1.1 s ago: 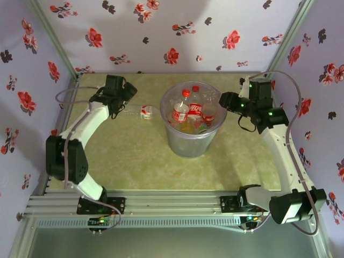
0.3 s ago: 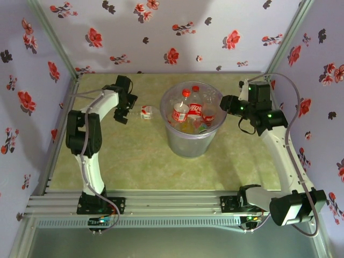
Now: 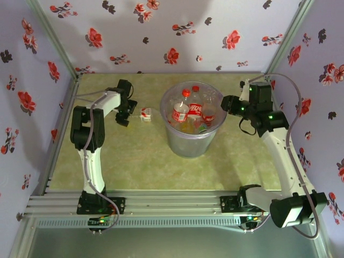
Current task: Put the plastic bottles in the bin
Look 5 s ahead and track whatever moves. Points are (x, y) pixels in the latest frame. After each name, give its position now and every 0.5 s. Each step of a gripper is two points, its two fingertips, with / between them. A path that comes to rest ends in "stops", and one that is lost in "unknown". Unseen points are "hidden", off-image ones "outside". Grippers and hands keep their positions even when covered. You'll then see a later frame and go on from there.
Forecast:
clear plastic bottle with white cap: (141, 114) (139, 114) (129, 97) (142, 101) (152, 102) (167, 100) (191, 93) (199, 95) (199, 100) (199, 105) (199, 108)
robot's left gripper: (127, 123)/(133, 110) (126, 117)/(129, 109) (111, 91)/(116, 82) (122, 88)/(129, 80) (139, 89)/(146, 81) (147, 88)/(160, 75) (145, 85)/(159, 75) (153, 97)/(165, 89) (160, 100)/(171, 94) stops
robot's right gripper: (224, 101)/(230, 103) (226, 99)/(233, 101) (214, 91)/(223, 91) (151, 101)/(165, 91) (148, 103)/(159, 96) (163, 98)/(171, 94) (199, 91)/(207, 89) (196, 97)/(204, 96) (192, 100)/(200, 99) (191, 106)/(205, 102) (195, 111)/(204, 109)

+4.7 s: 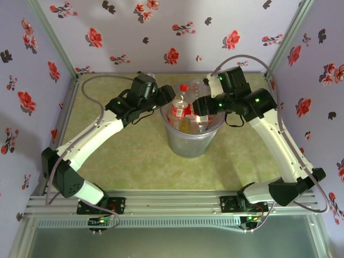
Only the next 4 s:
robot's left gripper: (162, 99)/(173, 92) (162, 99)/(173, 93) (159, 96)/(171, 89) (102, 98)/(121, 88) (79, 132)/(99, 126) (79, 131)/(98, 125) (82, 125)/(101, 120) (91, 124)/(109, 120) (92, 121)/(110, 118)
robot's right gripper: (195, 107)/(208, 103) (194, 110)/(203, 108) (216, 90)/(229, 89) (239, 104)/(260, 110) (238, 122)/(257, 127) (234, 117)/(253, 121) stops

